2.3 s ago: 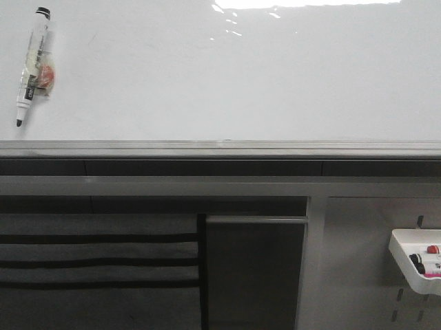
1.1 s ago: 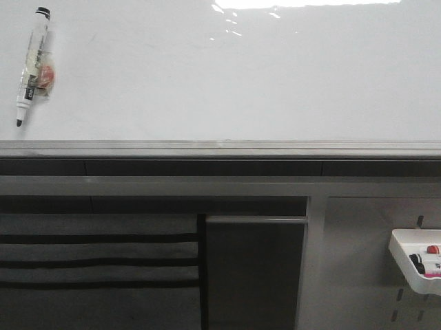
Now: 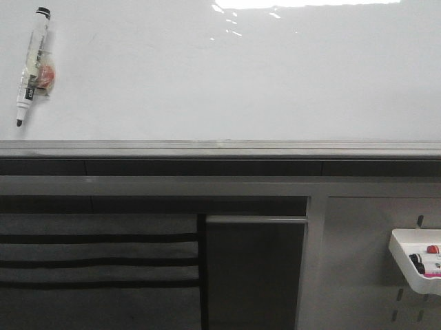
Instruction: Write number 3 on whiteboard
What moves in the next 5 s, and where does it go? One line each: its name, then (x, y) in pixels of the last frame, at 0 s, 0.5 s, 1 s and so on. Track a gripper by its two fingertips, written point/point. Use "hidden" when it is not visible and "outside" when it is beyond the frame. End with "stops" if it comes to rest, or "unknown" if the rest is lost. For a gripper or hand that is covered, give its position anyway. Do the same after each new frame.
whiteboard marker with taped red magnet: (34, 67) (34, 67) (34, 67) (34, 67) (34, 67) (34, 67) (34, 67) (34, 67) (42, 58) (55, 44) (68, 31)
left gripper: outside outside outside outside outside outside (21, 86)/(8, 49) (35, 98)/(14, 82) (36, 102)/(18, 89) (29, 100)/(20, 77) (21, 98)/(22, 65)

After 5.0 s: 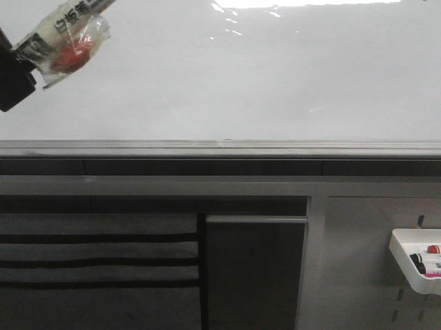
whiteboard marker with taped red magnet: (68, 31) (88, 37) (95, 40) (95, 41) (93, 42) (92, 42) (101, 40) (287, 10) (362, 1) (320, 3) (278, 33)
left gripper: (21, 98)/(22, 65) (37, 111)/(43, 77) (39, 121)/(50, 84) (39, 121)/(50, 85) (37, 122)/(48, 86) (37, 123)/(48, 87) (46, 109)/(50, 52) outside outside outside outside
right gripper: outside outside outside (131, 0)/(153, 7) (134, 0)/(155, 1) (136, 6)/(153, 12) (140, 8)/(158, 14) outside outside outside (278, 24)/(294, 29)

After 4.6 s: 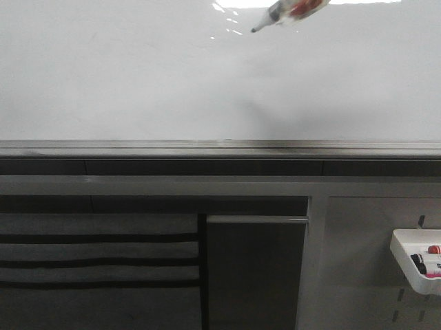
whiteboard marker with taped red magnet: (302, 3) (272, 40) (273, 60) (273, 80) (257, 68) (237, 49) (216, 30) (180, 61) (176, 56) (176, 55) (176, 50)
left gripper: outside outside outside outside outside outside outside (47, 18)/(45, 2) (87, 36)/(91, 9) (91, 45)/(97, 8) (118, 74)/(117, 38)
right gripper: outside (278, 24)/(294, 29) (278, 45)/(295, 49) (279, 66)/(296, 69) (272, 55)/(288, 57) (263, 37)/(278, 37) (254, 19)/(267, 16) (208, 47)/(225, 47) (203, 41)/(220, 43) (203, 41)/(220, 42) (203, 36)/(220, 37)

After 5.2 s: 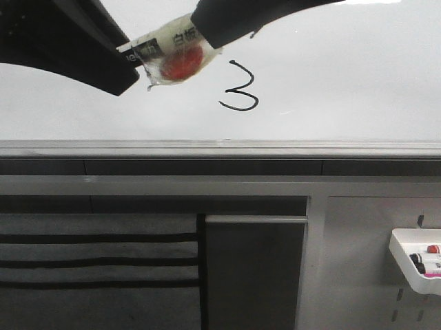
whiteboard marker with taped red magnet: (176, 47) (123, 30) (34, 1) (35, 23) (35, 32) stops
left gripper: (129, 86)/(125, 49) (94, 64)/(85, 41) (37, 26)/(17, 26) (54, 36)/(36, 60) (60, 49)/(48, 74) outside outside outside outside outside outside

